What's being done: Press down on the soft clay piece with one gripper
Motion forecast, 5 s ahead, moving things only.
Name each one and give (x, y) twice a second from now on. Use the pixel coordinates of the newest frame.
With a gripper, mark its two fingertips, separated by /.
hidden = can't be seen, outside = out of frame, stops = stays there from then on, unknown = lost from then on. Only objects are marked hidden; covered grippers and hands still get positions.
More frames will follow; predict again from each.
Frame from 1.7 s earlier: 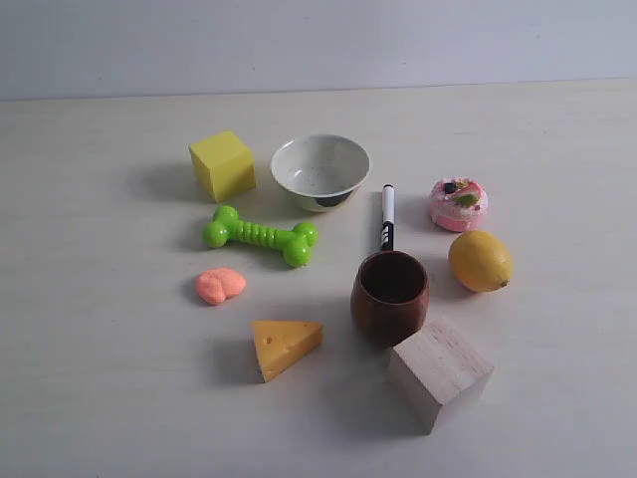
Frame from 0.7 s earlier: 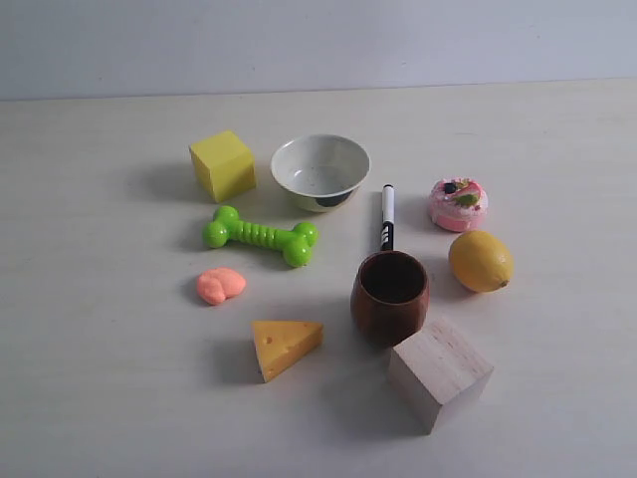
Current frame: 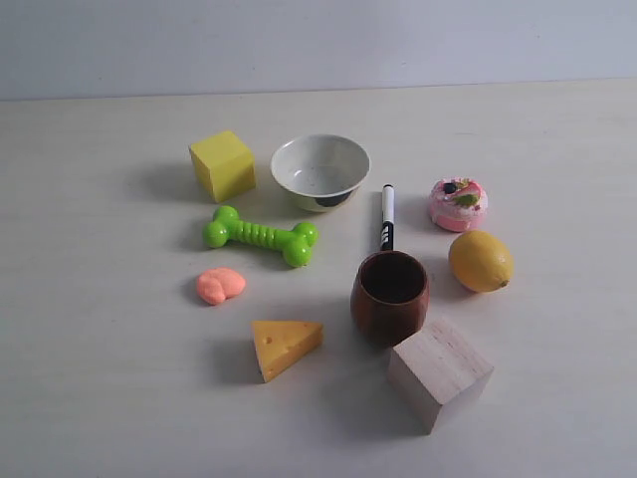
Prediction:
robot's left gripper: outside outside outside (112, 92)/(112, 93) (154, 198)/(154, 199) (191, 191)/(191, 192) (176, 174)/(176, 175) (189, 194)/(190, 194) (203, 250)/(204, 251) (226, 268)/(226, 268) (225, 266)/(225, 266)

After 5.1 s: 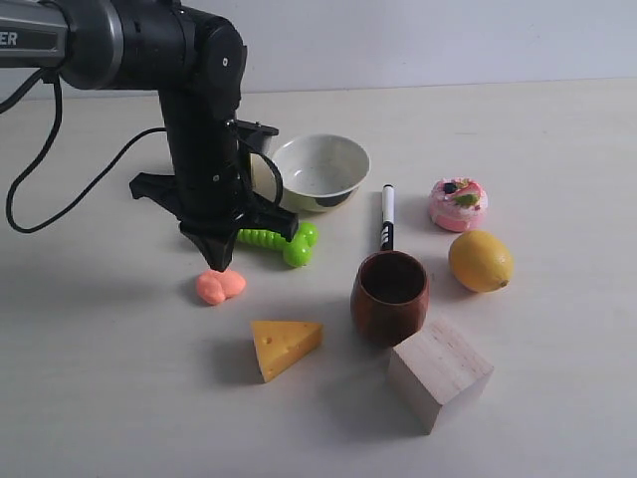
robot's left gripper: (223, 267)/(224, 268) (225, 264)/(226, 264) (213, 279)/(214, 279) (218, 285)/(219, 285) (218, 293)/(219, 293) (222, 303)/(222, 303) (224, 304)/(224, 305) (216, 302)/(230, 307) (214, 299)/(233, 308) (213, 295)/(234, 304) (223, 293)/(225, 294)

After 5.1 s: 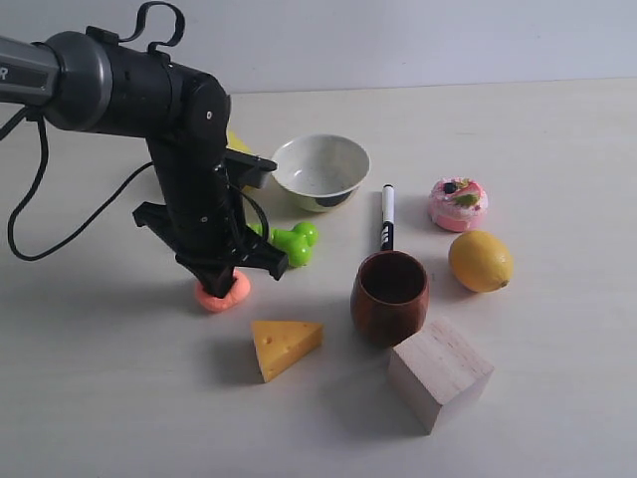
robot's left gripper: (223, 293)/(224, 294) (218, 284)/(222, 286) (209, 280)/(231, 290) (216, 283)/(219, 285) (215, 209)/(218, 210) (161, 194)/(165, 195) (109, 121)/(113, 122) outside outside outside outside

